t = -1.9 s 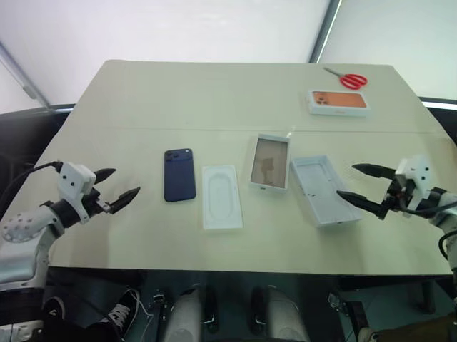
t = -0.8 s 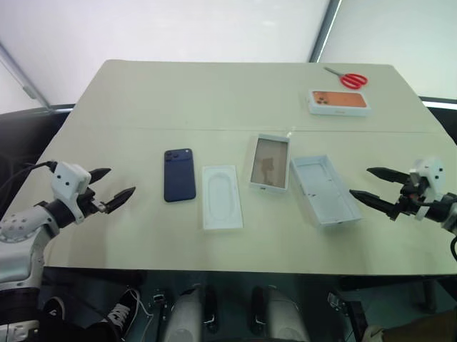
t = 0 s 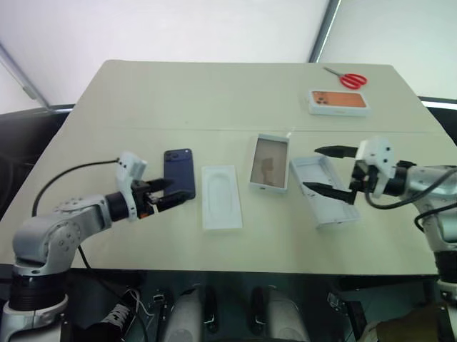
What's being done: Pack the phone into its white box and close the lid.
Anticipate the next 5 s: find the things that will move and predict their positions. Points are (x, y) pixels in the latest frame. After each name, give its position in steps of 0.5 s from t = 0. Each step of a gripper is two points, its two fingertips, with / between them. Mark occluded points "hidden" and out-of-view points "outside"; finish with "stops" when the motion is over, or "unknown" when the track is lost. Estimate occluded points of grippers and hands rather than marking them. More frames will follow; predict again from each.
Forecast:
white insert tray: (221, 197) (224, 196) (226, 196) (229, 188) (196, 156) (196, 141) (213, 143) (234, 162) (246, 169) (247, 175) (245, 177)
white box base: (270, 163) (272, 164) (273, 164) (274, 165) (274, 165) (259, 171) (247, 181) stops
left gripper: (175, 181)/(191, 194) (192, 192)/(203, 201) (210, 204)/(216, 208) (219, 208)/(220, 209) (189, 179)/(191, 181) (190, 165)/(191, 166) (203, 168)/(204, 170) (222, 183)/(223, 185) (233, 188)/(234, 189) (222, 181)/(224, 181) (198, 172)/(202, 169)
right gripper: (314, 150)/(302, 183) (297, 157)/(288, 191) (280, 163)/(274, 198) (270, 167)/(266, 202) (264, 174)/(258, 200) (253, 191)/(249, 200) (241, 192)/(238, 211) (285, 176)/(279, 195) (293, 169)/(286, 188) (281, 171)/(275, 186) (263, 175)/(259, 183)

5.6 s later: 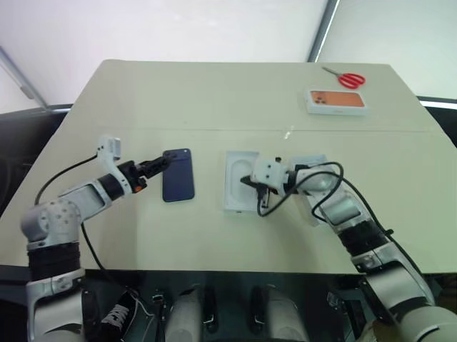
dark blue phone: (178, 175) (178, 175) (179, 175) (181, 174) (183, 174) (178, 172) (175, 174) (176, 175) (170, 174) (167, 161) (176, 160)
white insert tray: (243, 180) (243, 180) (243, 180) (241, 181) (241, 181) (237, 182) (234, 183) (233, 183) (233, 183) (232, 182) (236, 182)
white box base: (243, 182) (243, 182) (243, 182) (241, 183) (241, 183) (237, 184) (234, 185) (233, 185) (233, 185) (232, 184) (236, 184)
left gripper: (171, 160)/(176, 154) (160, 171)/(164, 166) (166, 176)/(172, 170) (169, 173)/(176, 167) (170, 175)/(179, 169) (178, 175)/(188, 170) (179, 181)/(187, 176) (181, 188)/(186, 185) (178, 186)/(181, 184) (178, 172)/(181, 170) (186, 172)/(189, 170)
right gripper: (241, 179)/(240, 180) (200, 166)/(199, 168) (198, 174)/(197, 176) (198, 174)/(197, 176) (199, 174)/(198, 176) (195, 177)/(194, 179) (193, 178)/(192, 181) (193, 180)/(193, 182) (195, 151)/(190, 163) (231, 189)/(230, 206) (228, 199)/(228, 216)

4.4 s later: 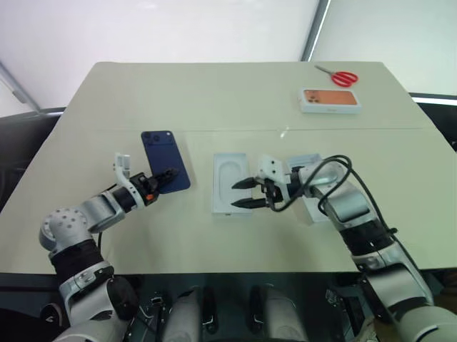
dark blue phone: (165, 162) (174, 161) (177, 163) (172, 151) (177, 150) (195, 159) (213, 167) (221, 171) (220, 172) (221, 174) (221, 176)
white insert tray: (231, 182) (236, 182) (231, 180) (222, 176) stops
white box base: (231, 185) (236, 184) (231, 182) (222, 177) stops
left gripper: (176, 172)/(179, 170) (184, 172)/(187, 170) (187, 174)/(190, 172) (183, 163)/(186, 161) (188, 163)/(191, 161) (204, 172)/(207, 170) (219, 181)/(223, 180) (223, 178)/(233, 174) (213, 174)/(225, 169) (206, 169)/(215, 165) (200, 164)/(206, 162)
right gripper: (231, 187)/(231, 204) (229, 197)/(229, 214) (230, 203)/(228, 211) (218, 198)/(216, 205) (215, 191)/(211, 207) (227, 178)/(221, 197) (263, 169)/(256, 186) (270, 166)/(262, 182) (263, 164)/(256, 179) (259, 163)/(252, 179) (256, 164)/(248, 178)

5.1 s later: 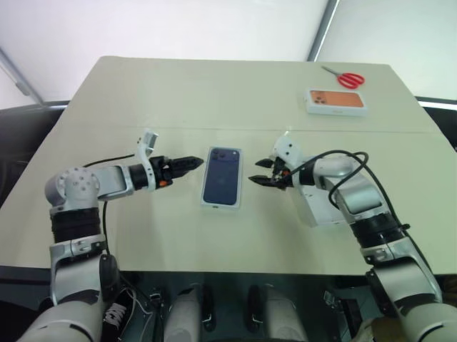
dark blue phone: (221, 177) (237, 177) (257, 177) (271, 176) (272, 174) (267, 173) (264, 172) stops
white box base: (222, 178) (238, 178) (257, 179) (271, 177) (272, 176) (268, 174) (264, 174) stops
white box lid with blue phone picture: (323, 190) (328, 192) (334, 195) (341, 195) (341, 193) (338, 190) (338, 183) (342, 178) (343, 179) (343, 178) (330, 167)
left gripper: (199, 162)/(204, 161) (213, 168)/(216, 168) (236, 176)/(238, 178) (251, 176)/(252, 177) (252, 174)/(253, 175) (246, 171)/(248, 172) (234, 165)/(235, 166) (218, 152)/(220, 156) (211, 152)/(219, 169) (207, 152)/(218, 180) (206, 152)/(220, 178)
right gripper: (255, 164)/(248, 178) (263, 171)/(262, 176) (277, 176)/(276, 180) (289, 177)/(289, 180) (290, 176)/(290, 178) (288, 173)/(287, 175) (288, 161)/(288, 163) (293, 148)/(290, 153) (311, 155)/(300, 174) (326, 162)/(308, 193) (318, 151)/(307, 181)

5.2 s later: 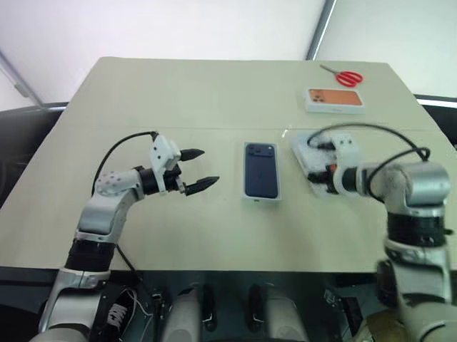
white box lid with blue phone picture: (325, 163) (287, 144) (255, 153) (231, 160) (236, 160) (247, 160) (252, 164) (256, 168) (259, 169) (262, 169) (265, 169)
left gripper: (205, 152)/(220, 177) (205, 149)/(217, 167) (207, 148)/(214, 157) (211, 150)/(214, 153) (225, 161)/(228, 164) (237, 156)/(240, 159) (234, 162)/(237, 165) (232, 168)/(234, 171) (236, 168)/(238, 171) (239, 167)/(241, 169) (241, 165)/(243, 168)
right gripper: (316, 147)/(307, 177) (291, 129)/(276, 154) (254, 149)/(246, 160) (225, 163)/(224, 163) (237, 154)/(236, 154) (276, 136)/(274, 134) (282, 143)/(280, 143) (287, 150)/(285, 152) (283, 155)/(282, 157) stops

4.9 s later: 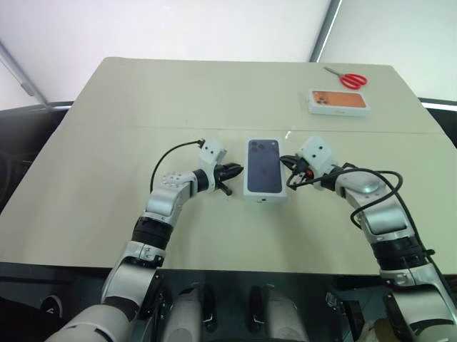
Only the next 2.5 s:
left gripper: (241, 165)/(243, 168) (246, 154)/(248, 157) (252, 141)/(254, 143) (265, 145)/(267, 147) (252, 165)/(256, 170) (211, 157)/(228, 176)
right gripper: (281, 157)/(280, 159) (279, 152)/(278, 154) (278, 146)/(276, 148) (279, 143)/(278, 145) (274, 168)/(272, 173) (283, 169)/(275, 191)

